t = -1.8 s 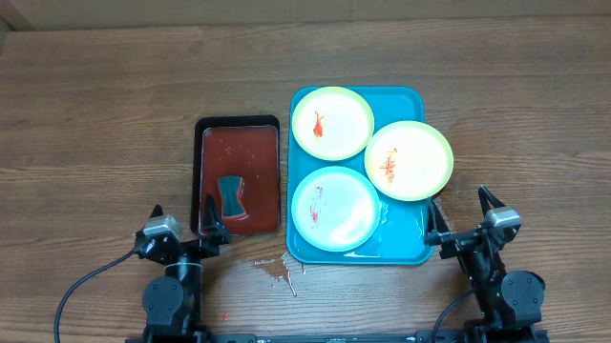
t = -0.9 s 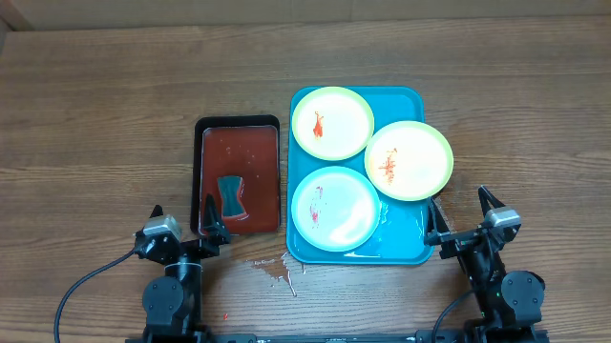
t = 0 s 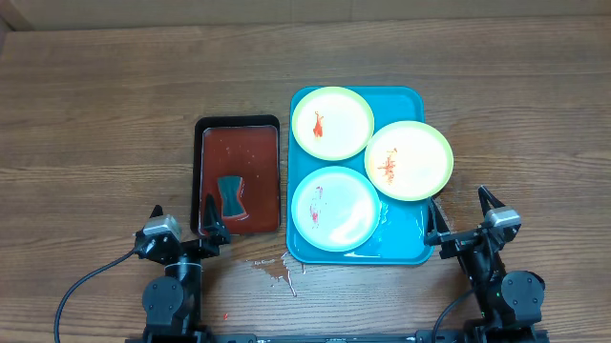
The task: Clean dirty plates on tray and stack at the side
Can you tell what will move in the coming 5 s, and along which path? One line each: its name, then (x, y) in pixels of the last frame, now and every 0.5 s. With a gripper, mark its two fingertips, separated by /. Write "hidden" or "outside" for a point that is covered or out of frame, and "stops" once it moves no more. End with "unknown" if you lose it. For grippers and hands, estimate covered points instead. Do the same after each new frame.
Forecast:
robot's left gripper: (161, 207)/(208, 196) (161, 207)/(208, 196) (161, 207)/(208, 196) (161, 207)/(208, 196) (161, 207)/(208, 196) (161, 207)/(208, 196) (158, 208)/(205, 196) (177, 188)/(221, 192) (170, 172)/(216, 178) (210, 148)/(257, 140) (237, 174)/(278, 160)
robot's right gripper: (430, 198)/(478, 189) (430, 198)/(478, 189) (430, 198)/(478, 189) (430, 198)/(478, 189) (430, 198)/(478, 189) (430, 198)/(478, 189) (429, 198)/(477, 189) (422, 203)/(466, 187) (429, 157)/(476, 151) (377, 190)/(418, 190) (377, 209)/(394, 210)

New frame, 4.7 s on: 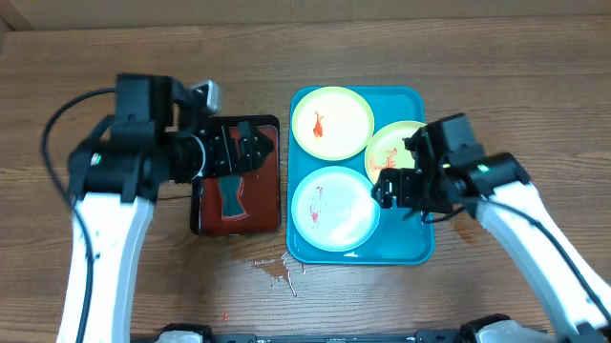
green and red sponge: (232, 197) (232, 197) (232, 197) (232, 198) (234, 197) (237, 195) (241, 193) (241, 194) (241, 197) (236, 177) (244, 176)
robot's left gripper: (230, 160)/(273, 148) (221, 172)/(267, 161) (203, 170)/(252, 157) (219, 191)/(246, 181) (236, 203)/(236, 203) (230, 184)/(240, 181) (244, 194)/(244, 193) (233, 194)/(250, 191) (241, 197)/(244, 196) (239, 179)/(239, 179) (242, 172)/(242, 172)
robot's right gripper: (375, 195)/(412, 199) (373, 207)/(383, 208) (377, 206)/(378, 206) (381, 204)/(383, 204) (381, 203)/(388, 204) (379, 203)/(398, 205) stops

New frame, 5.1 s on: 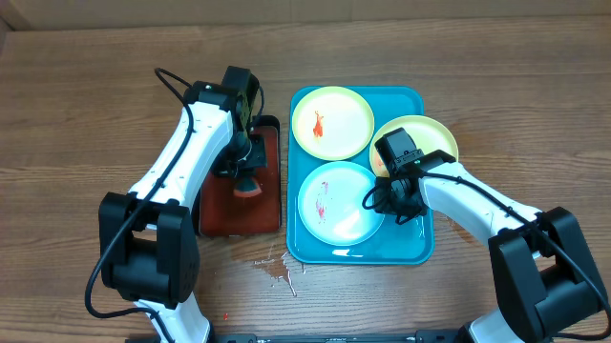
green and red sponge: (246, 177) (330, 164) (331, 188) (334, 190) (328, 201) (318, 196) (311, 182) (311, 190) (310, 197) (316, 191) (315, 189)
robot's left gripper: (249, 175)/(249, 175) (334, 160)/(335, 160) (330, 187)/(330, 187) (327, 185)/(327, 185) (343, 208)/(343, 208) (307, 201)/(307, 201) (326, 181)/(327, 181) (328, 207)/(328, 207) (297, 197)/(297, 197) (339, 195)/(340, 195) (331, 210)/(331, 210)
robot's right gripper: (382, 205)/(398, 208) (382, 205)/(398, 208) (382, 206)/(398, 208) (383, 206)/(398, 209) (384, 207)/(399, 209) (387, 206)/(388, 206) (383, 202)/(383, 202) (383, 201)/(383, 201) (379, 201)/(379, 201) (386, 200)/(386, 200) (386, 201)/(386, 201)

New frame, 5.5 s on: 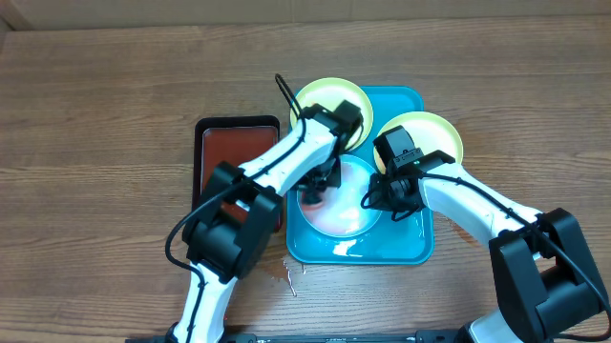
light blue plate: (340, 195) (345, 193) (345, 194) (345, 194) (349, 197) (323, 169) (275, 159) (258, 147) (256, 146) (255, 145) (260, 134)
green and red sponge: (314, 188) (344, 181) (324, 191) (248, 172) (234, 195) (232, 200) (231, 199) (231, 199) (231, 199) (231, 199) hidden
robot's left gripper: (310, 189)/(310, 189) (352, 181)/(352, 181) (326, 186)/(326, 186) (233, 154)/(233, 154) (222, 200)/(233, 197) (176, 167)/(214, 146) (156, 163)/(202, 138) (147, 174)/(197, 148) stops
robot's right gripper: (383, 202)/(384, 202) (387, 201)/(387, 201) (387, 201)/(387, 201) (387, 201)/(387, 201) (388, 202)/(388, 202) (390, 159)/(390, 159) (310, 143)/(310, 143) (301, 139)/(301, 139) (297, 143)/(297, 143) (297, 143)/(297, 143) (306, 136)/(306, 136)

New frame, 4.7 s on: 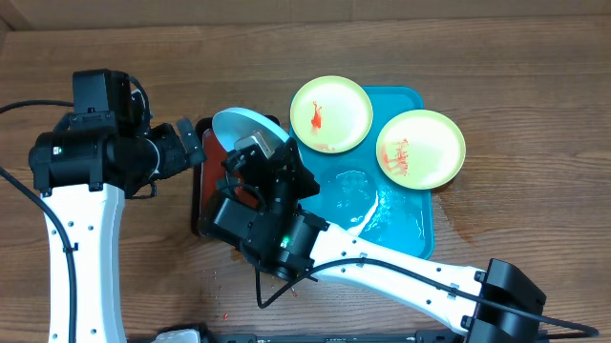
light blue plate: (255, 145) (290, 117) (419, 103) (527, 144) (495, 176) stops
yellow plate with red smear: (421, 150) (421, 150) (421, 150) (421, 150) (420, 150) (419, 150) (419, 153) (399, 172) (371, 196) (361, 202) (351, 209)
robot's left gripper: (151, 173)/(200, 148) (151, 173)/(200, 148) (151, 173)/(200, 148) (151, 173)/(199, 148) (151, 173)/(199, 148) (151, 173)/(199, 148) (151, 173)/(199, 148) (151, 173)/(199, 148) (152, 173)/(200, 148) (194, 174)/(229, 161) (222, 210)/(240, 203)
robot's right gripper: (297, 143)/(297, 143) (325, 126)/(325, 126) (494, 106)/(494, 106) (565, 192)/(565, 192) (508, 204)/(517, 214) (470, 147)/(493, 162) (457, 160)/(458, 161) (469, 160)/(469, 160) (406, 208)/(406, 208) (398, 187)/(412, 189) (404, 185)/(414, 187)

